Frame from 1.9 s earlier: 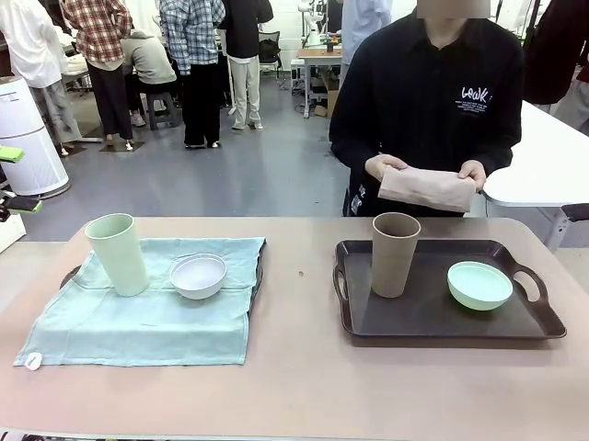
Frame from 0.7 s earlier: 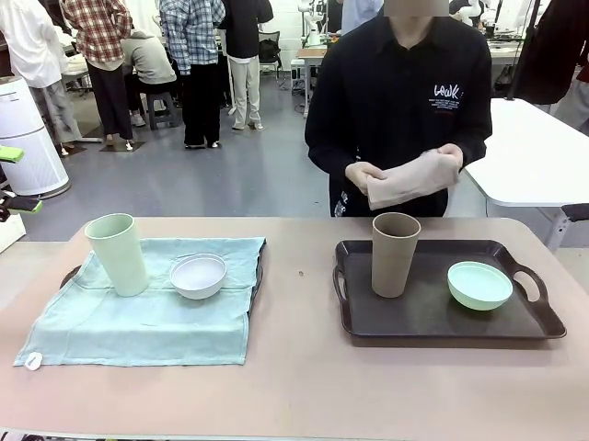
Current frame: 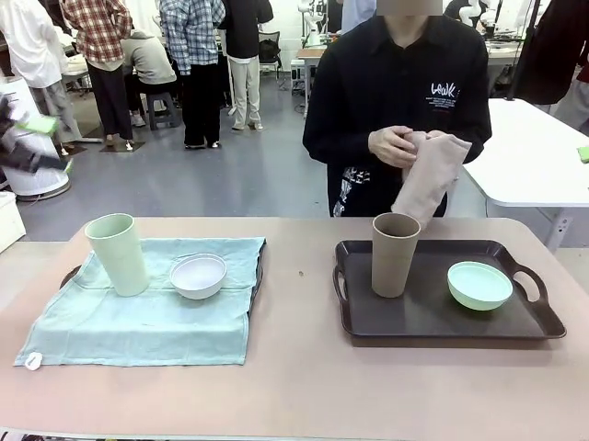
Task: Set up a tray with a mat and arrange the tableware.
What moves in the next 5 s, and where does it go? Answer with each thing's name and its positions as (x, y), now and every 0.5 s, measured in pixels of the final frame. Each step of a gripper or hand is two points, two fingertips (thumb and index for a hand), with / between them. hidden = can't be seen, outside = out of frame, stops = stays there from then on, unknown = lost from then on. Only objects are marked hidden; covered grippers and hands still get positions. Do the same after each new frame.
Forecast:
beige cloth mat: (429, 176) (424, 178) (420, 180) (415, 181) (410, 179) (414, 167) (413, 168) (413, 170) (417, 166) (410, 161) (392, 160)
hand on the left: (411, 130)/(415, 147) (406, 138)/(411, 153) (401, 146)/(408, 158) (392, 152)/(398, 162) (369, 147)/(364, 156) (358, 130)/(357, 139) (376, 123)/(377, 132) (395, 117)/(396, 125) (392, 124)/(395, 132) (387, 112)/(386, 121) (393, 93)/(389, 102)
hand on the right: (428, 136)/(436, 138) (428, 142)/(434, 147) (427, 148)/(432, 156) (434, 151)/(437, 160) (469, 137)/(467, 144) (472, 133)/(469, 139) (446, 123)/(443, 129) (420, 113)/(418, 120) (425, 102)/(421, 110) (432, 108)/(432, 113) (417, 112)/(420, 114)
robot's left gripper: (49, 137)/(64, 174) (210, 138)/(200, 126) (200, 134)/(190, 124) (267, 208)/(279, 180) (346, 227)/(351, 186) (356, 238)/(357, 197) (353, 244)/(354, 212) (340, 243)/(341, 220) (344, 246)/(345, 221) (359, 258)/(357, 230) (374, 260)/(369, 233)
robot's right gripper: (585, 198)/(577, 160) outside/(580, 204) outside/(587, 198) (580, 214)/(529, 212) (574, 225)/(524, 224) (571, 228)/(522, 227) (559, 233)/(512, 232) (550, 235)/(504, 235) (551, 240)/(505, 239) (542, 257)/(500, 256) (542, 266)/(501, 267)

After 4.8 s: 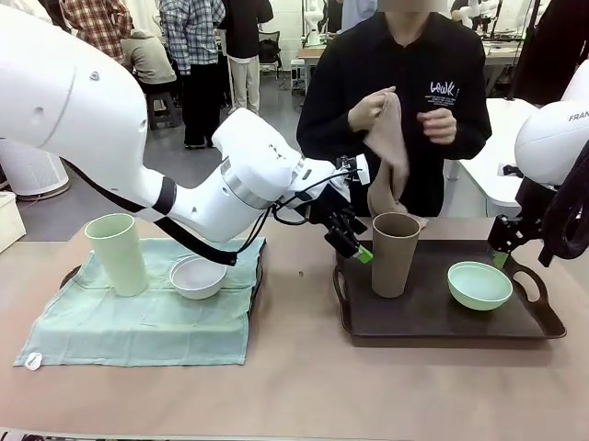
tall brown cup: (395, 255) (395, 255) (398, 257) (404, 259) (407, 259) (408, 255) (403, 250) (390, 219) (380, 183) stops
mint green bowl: (480, 285) (480, 285) (480, 285) (480, 285) (480, 285) (478, 284) (474, 281) (487, 248) (498, 226) stops
beige cloth mat: (392, 161) (393, 159) (391, 158) (396, 157) (402, 149) (404, 133) (414, 127) (415, 137) (423, 187) (442, 240) (451, 287)
hand on the left: (395, 88)/(389, 98) (391, 101)/(389, 109) (391, 107)/(388, 115) (381, 107)/(380, 117) (356, 101)/(357, 111) (329, 80)/(328, 91) (329, 49)/(334, 62) (332, 59)/(337, 72) (332, 155)/(330, 167) (345, 239)/(353, 253) (355, 287)/(356, 313)
hand on the right: (419, 117)/(425, 117) (413, 104)/(413, 111) (411, 104)/(407, 112) (423, 107)/(418, 115) (452, 99)/(445, 108) (490, 72)/(483, 84) (514, 42)/(508, 57) (514, 57)/(509, 72) (516, 151)/(520, 161) (564, 235)/(561, 245) (568, 301)/(580, 314)
robot's left gripper: (368, 259)/(364, 232) (383, 264)/(378, 238) (394, 267)/(389, 240) (404, 270)/(399, 243) (409, 276)/(405, 259) (410, 273)/(405, 254) (405, 260)/(405, 259) (392, 244)/(387, 222) (383, 196)/(376, 175) (384, 205)/(377, 184) (384, 203)/(377, 182)
robot's right gripper: (541, 263)/(500, 264) (543, 271)/(503, 273) (532, 277)/(494, 280) (520, 279)/(483, 282) (505, 282)/(491, 283) (506, 281)/(491, 282) (498, 276)/(497, 277) (512, 243)/(510, 243) (530, 214)/(528, 214) stops

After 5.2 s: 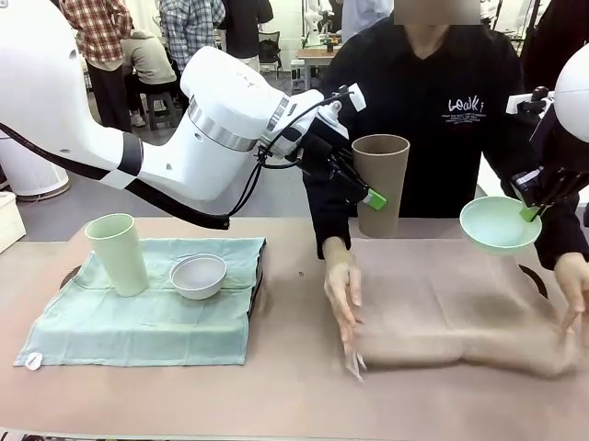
tall brown cup: (380, 185) (380, 185) (380, 185) (380, 185) (379, 201) (378, 217) (378, 223) (386, 235) (394, 246) (398, 253) (397, 253)
mint green bowl: (501, 225) (501, 225) (501, 225) (501, 225) (494, 235) (488, 246) (484, 250) (479, 261) (474, 273) (472, 280) (474, 282)
hand on the left: (358, 303)/(355, 335) (334, 274)/(327, 296) (335, 254)/(329, 269) (336, 234)/(331, 243) (357, 211)/(352, 218) (378, 187)/(372, 194) (381, 177)/(375, 185) (364, 194)/(358, 200) (348, 210)/(342, 216) (338, 220)/(332, 225) outside
hand on the right: (565, 326)/(585, 340) (547, 278)/(561, 293) (513, 254)/(524, 266) (479, 230)/(488, 238) (461, 212)/(466, 219) (443, 194)/(443, 200) (431, 188)/(430, 193) (425, 198)/(427, 204) (420, 208)/(425, 215) (417, 214)/(424, 221) (418, 214)/(425, 221)
robot's left gripper: (384, 203)/(377, 182) (384, 203)/(377, 182) (384, 203)/(377, 183) (384, 203)/(377, 183) (384, 203)/(377, 183) (380, 219)/(374, 199) (381, 241)/(375, 222) (390, 260)/(385, 236) (399, 271)/(395, 246) (397, 273)/(393, 246) (385, 270)/(378, 246)
robot's right gripper: (529, 216)/(527, 217) (529, 216)/(527, 217) (529, 216)/(527, 217) (529, 216)/(527, 217) (529, 216)/(527, 217) (523, 226)/(522, 227) (510, 244)/(509, 244) (496, 265)/(495, 265) (494, 268)/(492, 268) (513, 263)/(478, 269) (517, 247)/(487, 255)

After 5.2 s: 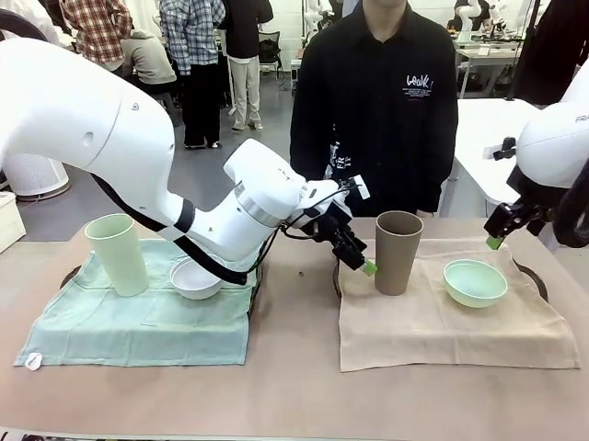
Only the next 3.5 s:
hand on the left: outside outside (327, 215)/(321, 221) (331, 215)/(325, 220) (335, 214)/(328, 219) (339, 214)/(331, 218) stops
robot's left gripper: (375, 271)/(366, 249) (324, 254)/(306, 235) (262, 231)/(235, 206) (274, 244)/(250, 220) (274, 242)/(249, 218) (188, 207)/(161, 204) (96, 172)/(99, 182) (100, 165)/(104, 182)
robot's right gripper: (530, 233)/(492, 245) (558, 229)/(515, 242) (568, 218)/(524, 233) (569, 219)/(525, 234) (569, 219)/(525, 234) (585, 230)/(539, 240) (578, 205)/(557, 178) (566, 195)/(565, 152)

